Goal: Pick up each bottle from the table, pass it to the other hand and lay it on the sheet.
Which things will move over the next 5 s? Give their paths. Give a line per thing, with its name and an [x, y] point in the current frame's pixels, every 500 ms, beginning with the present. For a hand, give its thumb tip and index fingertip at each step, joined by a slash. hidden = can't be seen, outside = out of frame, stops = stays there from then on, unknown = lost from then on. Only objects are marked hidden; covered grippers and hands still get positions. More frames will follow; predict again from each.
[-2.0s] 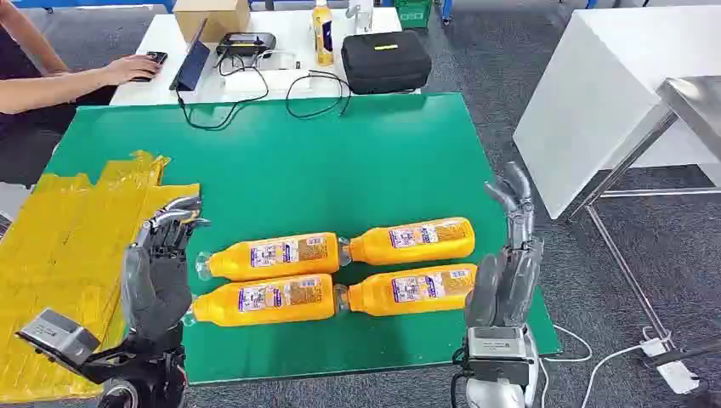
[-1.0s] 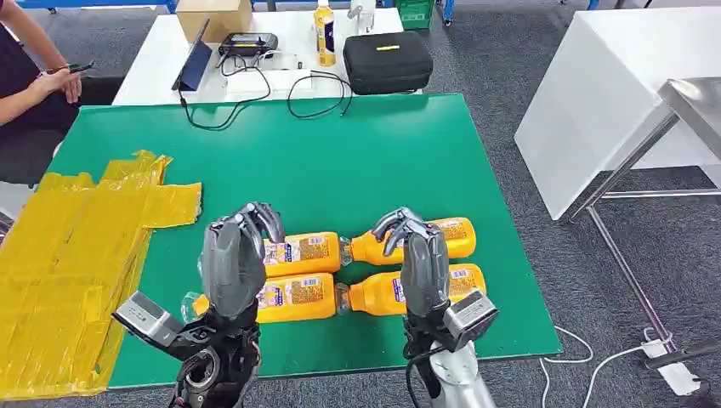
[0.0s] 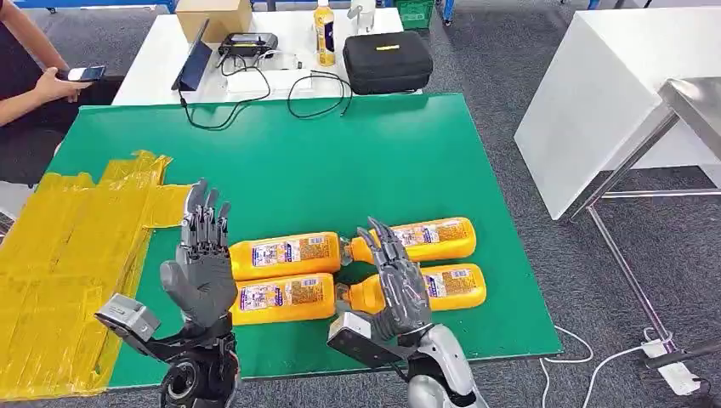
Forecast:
orange detergent bottle: [412, 290] [412, 290] [412, 290] [412, 289] [412, 289] [411, 288] [410, 286] [409, 288] [385, 285] [337, 226] [288, 168]
orange detergent bottle: [260, 301] [260, 301] [260, 301] [260, 301] [260, 301] [260, 301] [260, 301] [258, 301] [249, 303] stops
black smartphone: [81, 74] [71, 63] [82, 73] [104, 84] [124, 77] [144, 69] stops
left robot hand: [168, 265]/[201, 183] [143, 276]/[179, 190] [127, 279]/[167, 193] [117, 281]/[158, 194] [101, 285]/[141, 196] [84, 288]/[124, 198] [75, 289]/[114, 199] [77, 287]/[112, 201] [119, 278]/[134, 204] [179, 270]/[168, 198] [239, 263]/[202, 192]
right robot hand: [341, 304]/[370, 219] [388, 324]/[410, 241] [408, 332]/[424, 255] [412, 329]/[424, 262] [413, 322]/[425, 260] [413, 314]/[426, 258] [415, 309]/[427, 257] [423, 311]/[431, 266] [410, 310]/[410, 263] [363, 267]/[369, 211] [315, 223]/[329, 158]
human hand (person's right) on the left: [56, 69]/[91, 83] [60, 65]/[83, 73] [75, 72]/[90, 82] [95, 84]/[109, 93] [117, 74]/[132, 83] [140, 64]/[154, 73] [104, 73]/[118, 76] [76, 124]/[87, 131] [73, 125]/[84, 132] stops
human hand (person's left) on the right: [62, 74]/[74, 99] [59, 71]/[73, 99] [62, 76]/[75, 96] [62, 81]/[76, 90] [60, 79]/[74, 88] [57, 77]/[72, 87] [59, 83]/[73, 93] [60, 90]/[71, 106] [59, 91]/[72, 106] [58, 87]/[70, 102] [56, 83]/[69, 98]

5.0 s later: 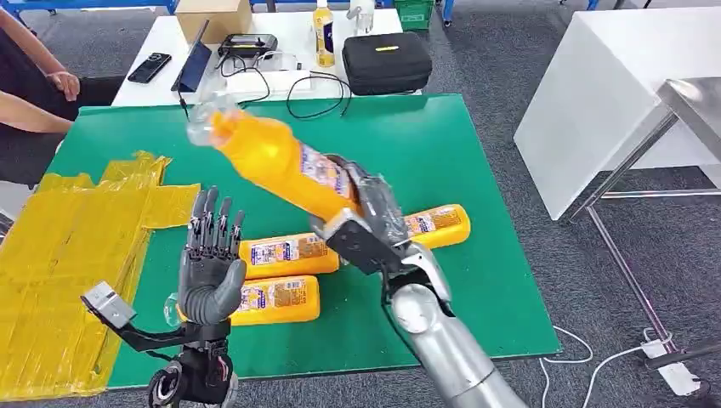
orange detergent bottle: [288, 168] [226, 205] [162, 251] [140, 285] [137, 291] [141, 289] [127, 265] [113, 242] [86, 245] [70, 248] [75, 272]
left robot hand: [239, 263]/[202, 192] [231, 262]/[193, 196] [219, 265]/[179, 207] [203, 289]/[162, 229] [198, 292]/[169, 252] [203, 287]/[171, 257] [165, 274]/[130, 240] [127, 261]/[89, 223] [92, 266]/[55, 226] [77, 271]/[41, 228] [93, 287]/[62, 249]
right robot hand: [315, 223]/[329, 158] [265, 246]/[271, 187] [216, 271]/[214, 223] [203, 310]/[191, 252] [201, 318]/[194, 258] [203, 318]/[195, 256] [248, 307]/[244, 234] [293, 296]/[292, 212] [298, 298]/[296, 210] [295, 301]/[291, 214] [284, 303]/[281, 220]
human hand (person's right) on the left: [70, 123]/[79, 133] [82, 109]/[94, 117] [104, 79]/[116, 87] [82, 94]/[95, 100] [82, 104]/[94, 107] [90, 105]/[108, 105] [81, 115]/[95, 119] [72, 124]/[82, 132] stops

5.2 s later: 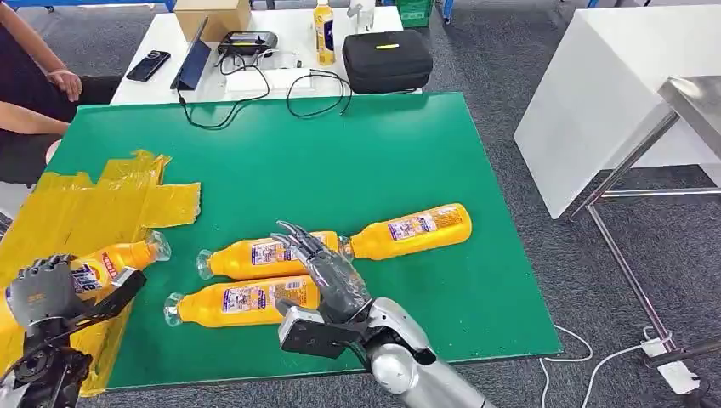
orange detergent bottle: [77, 282] [74, 278] [71, 266] [65, 251] [65, 234] [85, 164] [115, 79] [133, 76] stops
orange detergent bottle: [244, 302] [244, 302] [244, 302] [244, 302] [244, 302] [244, 304] [241, 311] [237, 334] [243, 316] [251, 293] [259, 278]
left robot hand: [99, 294]/[70, 257] [103, 290]/[62, 252] [112, 277]/[60, 233] [111, 253]/[63, 211] [87, 228]/[44, 187] [82, 216]/[43, 173] [87, 213]/[51, 167] [89, 212]/[55, 166] [91, 206]/[68, 162] [92, 198]/[81, 158] [124, 238]/[112, 186]
right robot hand: [279, 303]/[277, 222] [274, 305]/[272, 226] [269, 307]/[267, 231] [264, 311]/[264, 239] [252, 314]/[260, 250] [240, 322]/[256, 266] [229, 336]/[253, 285] [226, 363]/[256, 303] [236, 342]/[266, 290] [250, 316]/[277, 273] [263, 312]/[286, 258]
human hand (person's right) on the left: [70, 126]/[79, 135] [73, 117]/[83, 124] [64, 116]/[75, 123] [39, 157]/[53, 162] [29, 210]/[55, 196] [58, 173]/[87, 163] [99, 91]/[123, 98] [86, 76]/[99, 85] [105, 71]/[120, 76] [149, 62]/[169, 63] [151, 62]/[172, 63]

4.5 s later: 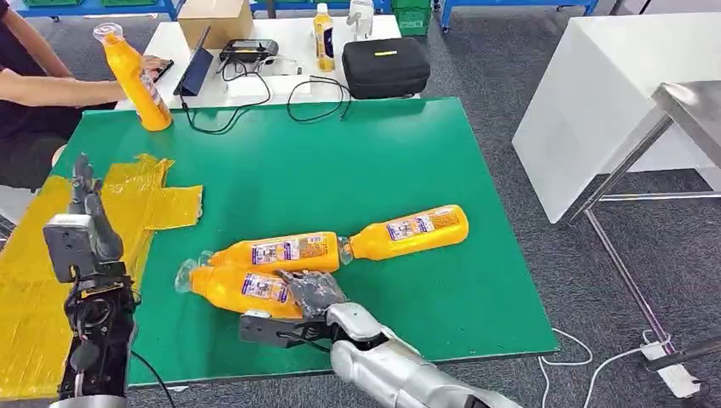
orange detergent bottle: [251, 293] [259, 278] [266, 262] [274, 247] [213, 277] [173, 297] [174, 301] [182, 300] [146, 287] [86, 266] [61, 268]
left robot hand: [92, 198]/[81, 158] [124, 238]/[112, 186] [155, 277]/[142, 214] [187, 317]/[172, 242] [178, 305]/[156, 237] [169, 305]/[138, 242] [192, 303]/[156, 245] [212, 300]/[178, 246] [180, 290]/[141, 234] [125, 273]/[77, 213] [108, 270]/[60, 213]
right robot hand: [250, 316]/[277, 273] [263, 312]/[286, 258] [276, 308]/[294, 243] [288, 304]/[303, 229] [247, 328]/[248, 255] [215, 339]/[214, 271] [208, 340]/[205, 274] [211, 340]/[198, 268] [219, 335]/[212, 256] [232, 325]/[243, 241] [239, 319]/[256, 236]

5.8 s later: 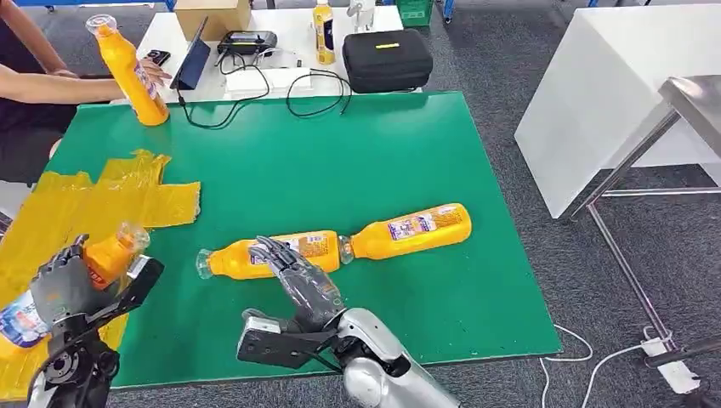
orange detergent bottle: [60, 295] [40, 265] [21, 234] [47, 162] [85, 79] [94, 77] stops
orange detergent bottle: [270, 256] [270, 256] [270, 256] [270, 256] [270, 256] [270, 256] [270, 256] [272, 257] [276, 261] [290, 249] [303, 232]
orange detergent bottle: [407, 233] [407, 233] [407, 233] [407, 233] [407, 233] [407, 233] [407, 233] [410, 234] [420, 247] [426, 253] [431, 254]
left robot hand: [119, 282]/[86, 237] [112, 273]/[65, 233] [104, 263]/[45, 230] [104, 234]/[85, 198] [106, 200]/[140, 159] [117, 181]/[155, 137] [126, 172]/[162, 131] [148, 161]/[185, 122] [165, 150]/[207, 114] [172, 149]/[214, 116] [164, 153]/[188, 127]
right robot hand: [246, 313]/[256, 238] [247, 315]/[254, 243] [249, 316]/[252, 249] [260, 280]/[274, 220] [274, 233]/[302, 183] [274, 251]/[308, 208] [273, 267]/[309, 224] [279, 274]/[317, 231] [287, 279]/[325, 237] [300, 268]/[339, 235] [313, 253]/[352, 229]
human hand (person's right) on the left: [151, 64]/[171, 76] outside outside outside [88, 98]/[108, 109] [43, 91]/[54, 100] [52, 133]/[51, 156] [61, 132]/[53, 153] [66, 129]/[61, 152] stops

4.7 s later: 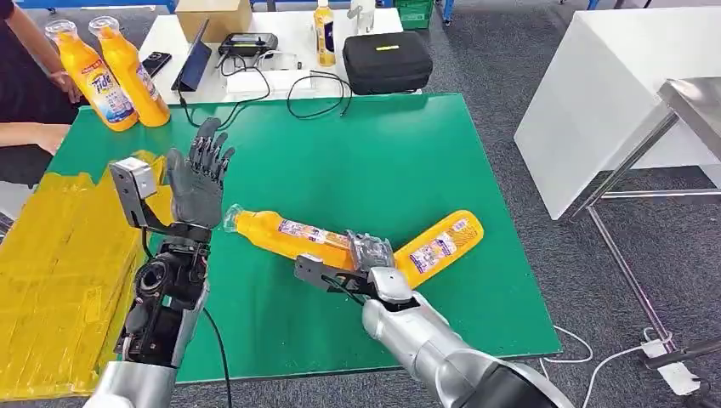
orange detergent bottle: [297, 240] [306, 227] [315, 214] [308, 197] [300, 180] [274, 193] [230, 215] [224, 223] [218, 229] [213, 229] [211, 228]
left robot hand: [172, 151]/[213, 119] [158, 154]/[172, 132] [144, 158]/[131, 144] [188, 210]/[180, 190] [231, 261]/[230, 236] [228, 255]/[226, 229] [225, 247]/[220, 223] [227, 246]/[220, 217] [230, 244]/[227, 209] stops
right robot hand: [306, 260]/[347, 232] [317, 248]/[355, 227] [327, 236]/[364, 221] [324, 227]/[358, 206] [322, 219]/[351, 190] [301, 229]/[329, 201] [267, 249]/[293, 215] [258, 260]/[284, 228] [250, 268]/[276, 237] [245, 271]/[272, 239] [243, 271]/[270, 238]

